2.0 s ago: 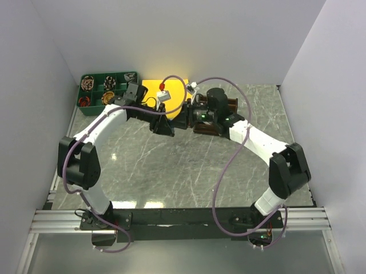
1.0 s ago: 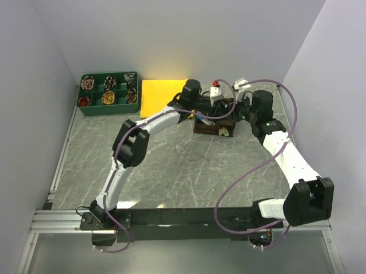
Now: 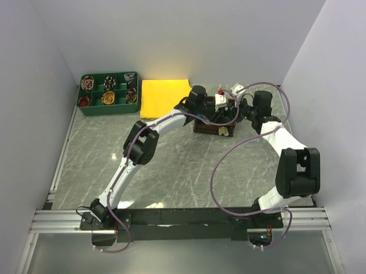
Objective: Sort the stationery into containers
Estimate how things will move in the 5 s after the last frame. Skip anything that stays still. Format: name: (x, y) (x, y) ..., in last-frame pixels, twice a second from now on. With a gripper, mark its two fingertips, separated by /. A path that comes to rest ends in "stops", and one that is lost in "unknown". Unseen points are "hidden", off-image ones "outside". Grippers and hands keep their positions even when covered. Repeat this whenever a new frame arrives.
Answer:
blue bottle cap: hidden (228, 107) (227, 110) (227, 109) (228, 109) (225, 108) (224, 108) (207, 116) (134, 163) hidden hidden
robot's left gripper: (230, 114)/(230, 120) (229, 111)/(230, 118) (226, 104)/(231, 120) (222, 97)/(227, 115) (207, 76)/(215, 95) (200, 78)/(209, 97) (197, 76)/(206, 95) (196, 76)/(205, 94) (191, 80)/(201, 98) (111, 112)/(129, 119) (110, 117)/(128, 123)
robot's right gripper: (224, 114)/(228, 110) (224, 113)/(228, 110) (224, 115)/(228, 112) (225, 113)/(229, 111) (225, 114)/(229, 111) (224, 113)/(228, 111) (223, 112)/(227, 110) (222, 120)/(229, 118) (222, 121)/(229, 119) (225, 131)/(234, 128) (229, 136)/(243, 134)

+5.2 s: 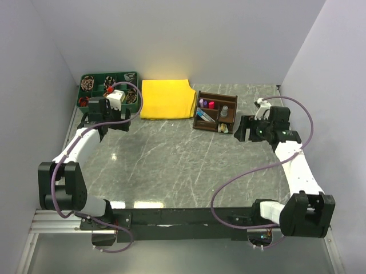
blue bottle cap: hidden hidden (82, 159) (82, 159) hidden hidden hidden hidden hidden hidden (100, 164)
robot's left gripper: (112, 118)/(130, 123) (103, 117)/(122, 122) (79, 113)/(86, 129) (84, 138)/(80, 155) (73, 151)/(72, 167) (83, 150)/(83, 168) (62, 160)/(61, 173) (63, 174)/(62, 178) (83, 170)/(80, 180) (99, 165)/(96, 174) (127, 155)/(124, 160)
robot's right gripper: (235, 135)/(250, 134) (239, 138)/(254, 138) (235, 139)/(248, 138) (233, 139)/(246, 138) (230, 131)/(243, 130) (229, 132)/(243, 129) (226, 133)/(240, 131) stops

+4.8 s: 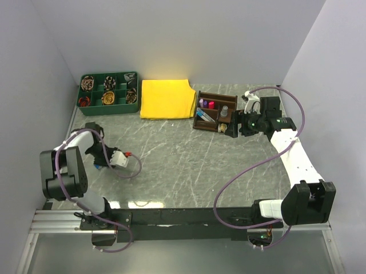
blue bottle cap: (98, 166) (104, 160) (110, 156) (113, 153) (116, 151) (116, 152) (116, 152) (115, 153) (137, 127) (165, 99) (181, 100)
robot's left gripper: (112, 160)/(109, 167) (139, 118)/(138, 128) (101, 142)/(98, 156) (110, 145)/(108, 160) (119, 143)/(116, 155) (118, 147)/(115, 156) (117, 148)/(114, 156) (114, 151)/(113, 156) (127, 134)/(125, 139) (166, 98)/(166, 103) (181, 100)/(181, 105)
robot's right gripper: (225, 133)/(239, 130) (225, 134)/(238, 131) (222, 135)/(235, 133) (222, 137)/(234, 135) (222, 137)/(235, 135) (222, 138)/(235, 136) (222, 137)/(235, 136) (222, 137)/(235, 135) (214, 120)/(226, 119) (205, 108)/(214, 110) (195, 106)/(202, 107)

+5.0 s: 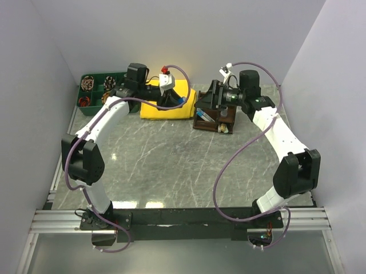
blue bottle cap: (182, 100) (185, 103) (185, 103) hidden hidden (207, 107) (220, 106) (225, 101) (225, 106) stops
robot's left gripper: (181, 100)/(182, 106) (185, 104)/(186, 109) (186, 105)/(187, 110) (186, 105)/(187, 110) (186, 103)/(188, 111) (173, 99)/(181, 115) (164, 100)/(174, 115) (164, 104)/(173, 119) stops
robot's right gripper: (194, 105)/(202, 107) (187, 103)/(196, 104) (185, 102)/(191, 104) (185, 103)/(188, 103) (186, 103)/(189, 104) (207, 104)/(211, 103) (223, 106)/(228, 104) (223, 98)/(228, 95) (223, 104)/(228, 102) stops

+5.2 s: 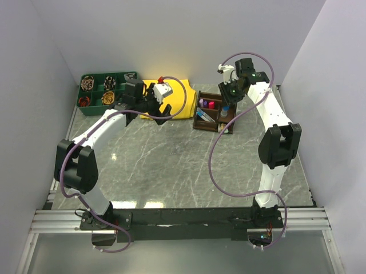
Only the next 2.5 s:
robot's left gripper: (162, 103)/(172, 117) (162, 103)/(172, 117) (162, 103)/(172, 117) (162, 104)/(172, 118) (159, 97)/(170, 112) (126, 94)/(144, 97)
robot's right gripper: (224, 106)/(228, 104) (223, 108)/(227, 105) (223, 108)/(228, 105) (220, 109)/(229, 105) (222, 107)/(237, 100) (254, 111)/(275, 113)

